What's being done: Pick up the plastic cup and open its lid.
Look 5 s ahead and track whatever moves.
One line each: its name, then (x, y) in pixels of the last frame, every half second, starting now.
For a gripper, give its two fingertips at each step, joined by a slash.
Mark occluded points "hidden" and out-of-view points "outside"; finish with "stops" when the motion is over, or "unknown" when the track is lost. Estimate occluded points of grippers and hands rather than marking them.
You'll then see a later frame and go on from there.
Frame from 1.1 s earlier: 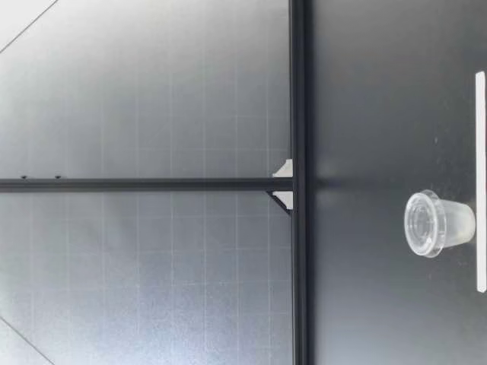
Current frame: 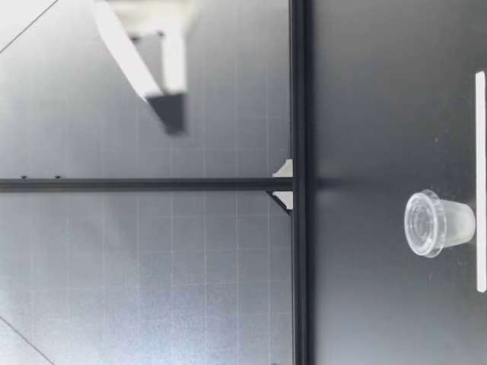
translucent plastic cup: (446, 224) (446, 224) (446, 224) (446, 224) (440, 233) (437, 239) (437, 238) (436, 237) (337, 220) (202, 196) (191, 194)
clear plastic lid: (423, 224) (423, 224) (423, 224) (423, 224) (428, 223) (431, 222) (431, 221) (431, 220) (325, 207) (182, 189) (172, 189)
left gripper: (177, 134)/(174, 133) (249, 163)/(244, 163) (321, 192)/(314, 194) (385, 214)/(378, 216) (418, 202)/(411, 205) (424, 202)/(417, 205) (425, 207)/(416, 210) (431, 207)/(422, 212) (248, 160)/(239, 163) (71, 111)/(56, 110) (173, 119)/(129, 123)
right gripper: outside outside outside (466, 249)/(430, 245) (472, 233)/(436, 230) (475, 228)/(438, 226) (474, 226)/(438, 225) (472, 223)/(439, 224) (359, 201)/(342, 206) (209, 171)/(212, 179) (195, 169)/(205, 174)

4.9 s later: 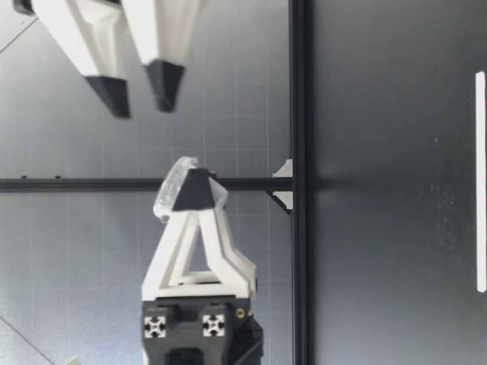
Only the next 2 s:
translucent plastic cup: (194, 194) (181, 195) (184, 197) (198, 207) (196, 223)
clear plastic lid: (174, 189) (161, 190) (163, 192) (224, 190) (430, 155)
left gripper: (166, 112)/(123, 117) (202, 147)/(152, 148) (178, 158)/(129, 157) (133, 141)/(87, 135) (164, 137)/(126, 135)
right gripper: (198, 169)/(208, 174) (183, 170)/(196, 175) (187, 172)/(200, 176) (205, 184)/(214, 187) (212, 200)/(215, 207)

